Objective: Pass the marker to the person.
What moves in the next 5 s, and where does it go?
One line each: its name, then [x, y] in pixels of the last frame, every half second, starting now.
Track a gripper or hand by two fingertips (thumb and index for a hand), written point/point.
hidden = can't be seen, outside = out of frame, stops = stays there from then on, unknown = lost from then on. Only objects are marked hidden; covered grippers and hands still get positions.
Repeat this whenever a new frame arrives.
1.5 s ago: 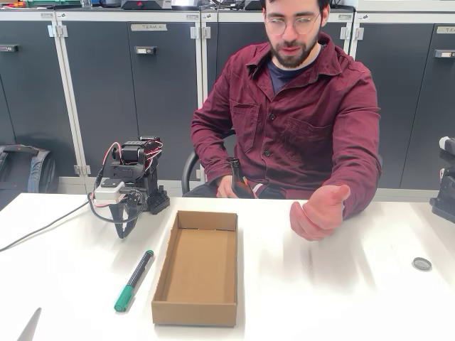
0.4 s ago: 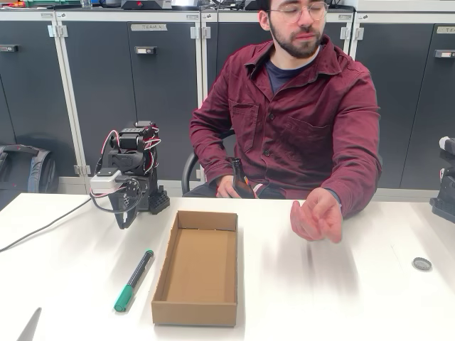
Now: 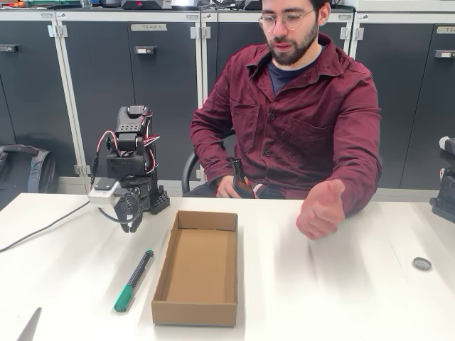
green-capped marker: [134, 281] [134, 281] [134, 281] [134, 281] [133, 281] [136, 259] [195, 229] [246, 212] [255, 252] [253, 270] [249, 270]
human hand on the right: [340, 183]/[299, 218] [326, 171]/[294, 210] [311, 160]/[288, 202] [324, 143]/[278, 193] [340, 164]/[285, 189] [340, 197]/[275, 206] [325, 211]/[262, 228] [346, 219]/[282, 228] [332, 212]/[275, 234] [379, 197]/[308, 218] [451, 163]/[376, 158]
gripper: [128, 233]/[131, 233] [124, 246]/[131, 247] [128, 263]/[137, 264] [132, 272]/[143, 273] [137, 275]/[145, 276] [140, 258]/[147, 258] [192, 228]/[199, 227] [236, 219]/[243, 217] [253, 212]/[265, 207] [247, 230]/[271, 221] [246, 238]/[270, 230]

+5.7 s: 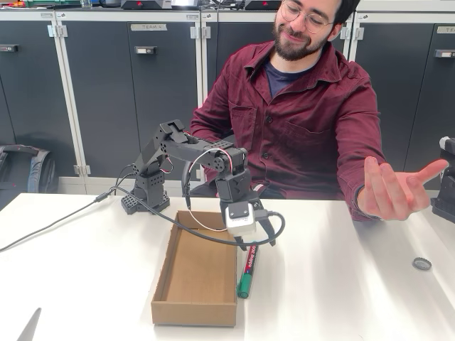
green-capped marker: [249, 270] [249, 270] [249, 270] [249, 270] [249, 270] [249, 270] [249, 270] [250, 270] [252, 271] [256, 262] [268, 230]
human hand on the right: [446, 163]/[370, 158] [433, 163]/[361, 161] [427, 168]/[354, 168] [374, 172]/[318, 179] [309, 175]/[274, 191] [244, 178]/[230, 202] [239, 159]/[231, 173] [283, 144]/[282, 151] [342, 143]/[347, 154] [360, 166]/[357, 195] [373, 202]/[338, 247]
gripper: [247, 251]/[273, 247] [241, 257]/[266, 255] [243, 259]/[269, 255] [243, 245]/[269, 239] [259, 237]/[283, 231] [253, 243]/[275, 240] [248, 250]/[270, 250] [250, 257]/[272, 256] [254, 260]/[262, 260] [253, 260]/[259, 260] [265, 230]/[271, 228]

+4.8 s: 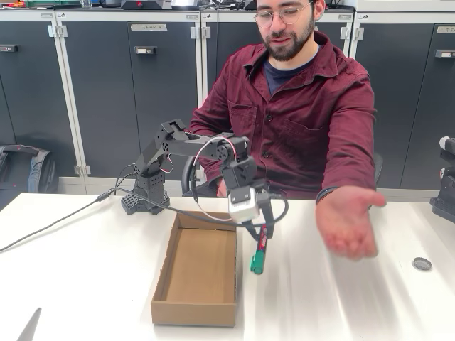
green-capped marker: [261, 247] [279, 205] [300, 199] [304, 199] [302, 203] [314, 211] [329, 220] [344, 229] [351, 219] [355, 215] [358, 211]
human hand on the left: [245, 180]/[240, 199] [246, 180]/[241, 198] [248, 180]/[242, 198] [248, 180]/[242, 198] [248, 180]/[242, 198] [248, 180]/[242, 198] [248, 180]/[242, 198] [247, 180]/[242, 198] [249, 180]/[244, 198] [250, 180]/[245, 198] [251, 172]/[247, 189]
human hand on the right: [385, 201]/[370, 254] [356, 205]/[290, 236] [354, 201]/[277, 219] [351, 195]/[276, 207] [345, 189]/[276, 198] [351, 197]/[301, 212] [360, 208]/[330, 231] [368, 220]/[360, 251] [380, 211]/[370, 235] [389, 207]/[376, 231] [397, 204]/[379, 228]
gripper: [260, 243]/[266, 241] [275, 210]/[281, 207] [297, 199]/[302, 195] [300, 200]/[305, 196] [299, 205]/[304, 201] [297, 210]/[313, 199] [293, 206]/[308, 195] [275, 192]/[291, 181] [274, 194]/[290, 183] [274, 195]/[289, 185] [272, 196]/[287, 186]

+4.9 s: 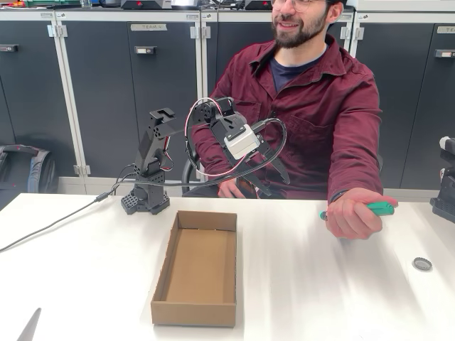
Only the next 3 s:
brown glass bottle: [247, 190] [251, 152] [255, 114] [257, 78] [249, 50] [242, 32] [238, 23]
human hand on the left: [250, 180]/[246, 198] [256, 139]/[252, 154] [262, 97]/[257, 110] [266, 58]/[261, 68] [264, 30]/[256, 34] [261, 16]/[253, 16] [259, 10]/[251, 7]
human hand on the right: [397, 203]/[379, 228] [399, 206]/[381, 229] [401, 208]/[383, 229] [403, 210]/[384, 230] [401, 211]/[382, 230] stops
gripper: [272, 195]/[287, 185] [272, 197]/[287, 187] [269, 199]/[284, 190] [266, 204]/[281, 196] [264, 204]/[279, 195] [261, 206]/[276, 198] [260, 208]/[275, 199]

